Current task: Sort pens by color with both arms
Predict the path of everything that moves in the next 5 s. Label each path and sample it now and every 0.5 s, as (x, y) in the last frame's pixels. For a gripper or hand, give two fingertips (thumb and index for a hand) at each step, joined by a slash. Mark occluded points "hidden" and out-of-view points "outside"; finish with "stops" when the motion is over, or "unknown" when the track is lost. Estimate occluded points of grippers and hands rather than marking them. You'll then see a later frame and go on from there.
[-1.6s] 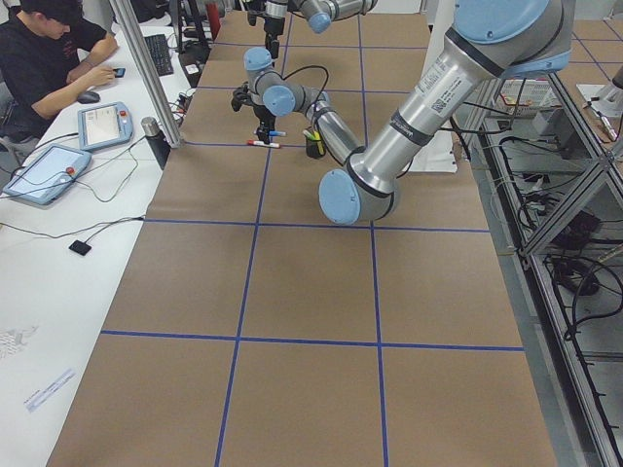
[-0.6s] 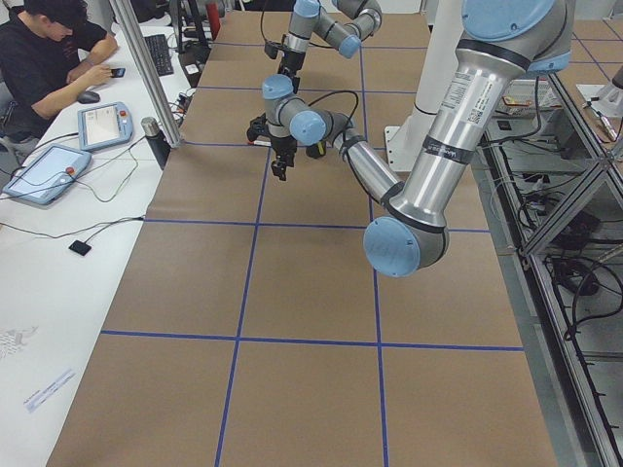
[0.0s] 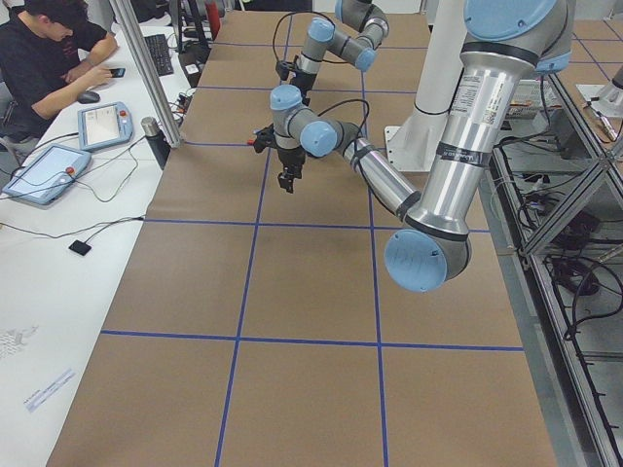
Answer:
robot's right gripper: (294, 122)/(288, 109) (299, 132)/(293, 120) (305, 137)/(299, 126) (305, 138)/(301, 129) (305, 137)/(301, 130) (303, 136)/(301, 131) (303, 135)/(301, 132) (302, 133)/(300, 131) (299, 121)/(298, 119) (288, 109)/(287, 107) (270, 111)/(270, 108)

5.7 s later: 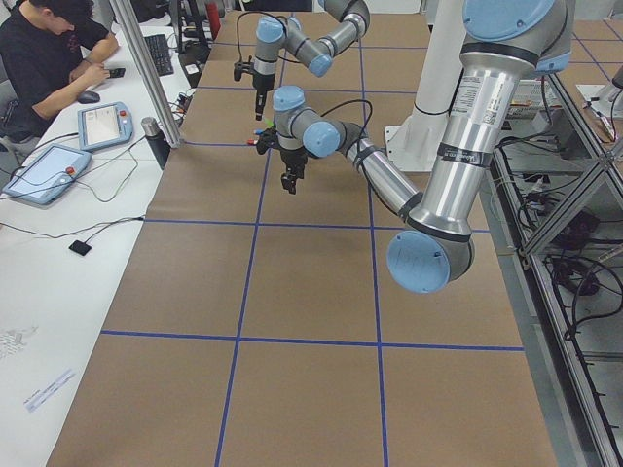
green marker: (271, 132) hidden hidden hidden hidden (259, 155) stops
robot's left gripper: (292, 193)/(300, 179) (293, 194)/(301, 180) (293, 194)/(301, 180) (292, 193)/(300, 179) (292, 192)/(300, 178) (290, 182)/(297, 167) (290, 165)/(296, 151) (295, 149)/(303, 137) (306, 141)/(315, 129) (305, 129)/(313, 118) (305, 131)/(313, 120)
robot's right gripper: (258, 120)/(259, 118) (255, 128)/(255, 125) (252, 132)/(253, 130) (253, 134)/(254, 132) (253, 136)/(255, 125) (258, 118)/(258, 107) (262, 89)/(262, 81) (262, 64)/(266, 58) (259, 55)/(265, 48) (261, 48)/(268, 41) (262, 48)/(269, 41)

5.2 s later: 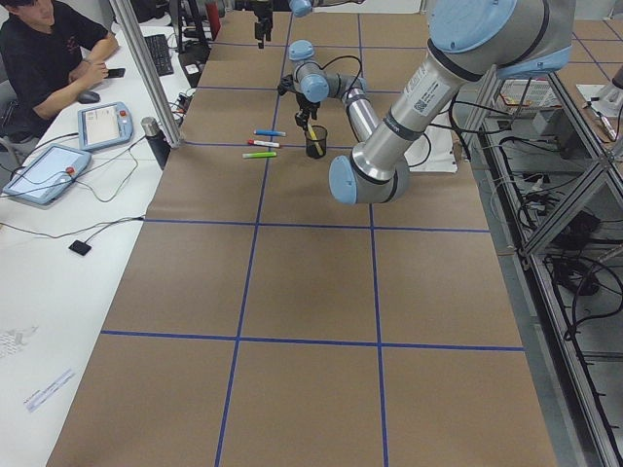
yellow marker: (315, 140) (315, 140) (315, 140) (315, 140) (315, 140) (315, 140) (315, 139) (315, 137) (311, 133) (300, 125) (288, 116)
robot's left gripper: (306, 131)/(314, 120) (306, 129)/(314, 120) (305, 131)/(312, 122) (305, 131)/(312, 123) (306, 131)/(311, 125) (306, 131)/(310, 125) (306, 131)/(309, 127) (306, 129)/(308, 127) (306, 123)/(308, 120) (299, 112)/(301, 109) (280, 104)/(282, 102)

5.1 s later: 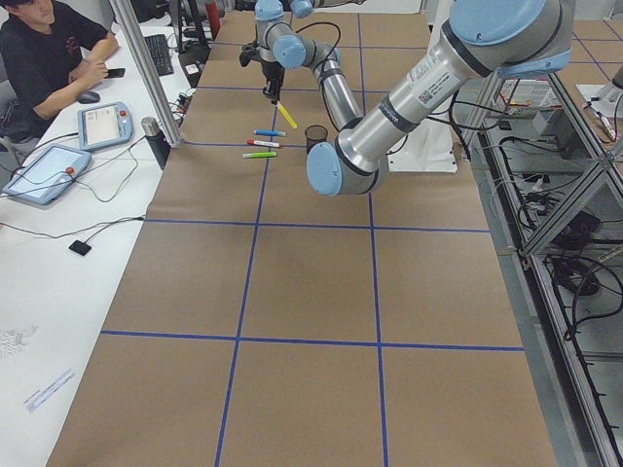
yellow marker: (286, 115) (265, 132) (254, 145) (265, 150) (265, 156) (264, 162) (263, 167) stops
hand on the left: (101, 63)/(107, 69) (101, 63)/(107, 69) (101, 63)/(107, 69) (101, 63)/(107, 69) (101, 63)/(107, 69) (101, 63)/(107, 69) (98, 64)/(104, 69) (90, 82)/(99, 88) (87, 91)/(96, 97) (89, 87)/(98, 93) (91, 87)/(101, 92)
robot's left gripper: (274, 105)/(276, 102) (247, 121)/(248, 118) (238, 139)/(239, 137) (253, 144)/(254, 141) (257, 145)/(258, 143) (257, 148)/(259, 144) (251, 145)/(253, 141) (235, 155)/(240, 144) (215, 182)/(225, 166) (192, 216)/(209, 197) (192, 270)/(212, 245)
robot's right gripper: (263, 50)/(270, 43) (264, 49)/(270, 42) (265, 49)/(271, 42) (265, 50)/(271, 43) (265, 50)/(271, 42) (265, 49)/(271, 42) (266, 49)/(272, 42) (266, 46)/(270, 38) (269, 37)/(269, 28) (277, 25)/(275, 17) (285, 18)/(284, 10)

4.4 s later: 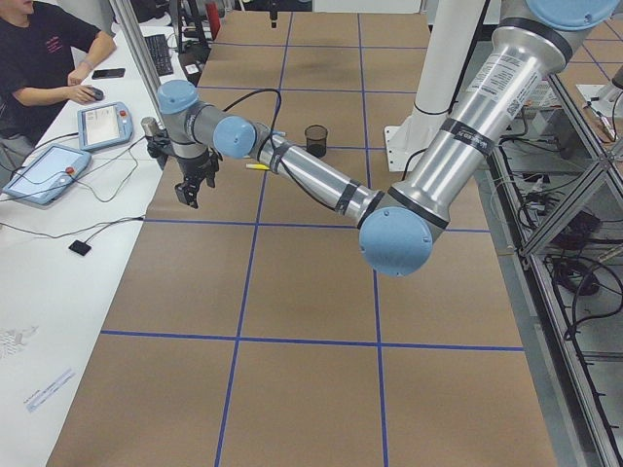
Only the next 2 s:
robot's left gripper: (197, 206)/(212, 188) (188, 257)/(209, 234) (207, 308)/(226, 277) (224, 339)/(241, 304) (228, 341)/(245, 306)
robot's right gripper: (275, 28)/(274, 20) (284, 19)/(282, 11) (289, 17)/(287, 9) (292, 15)/(291, 7) (294, 15)/(293, 7)

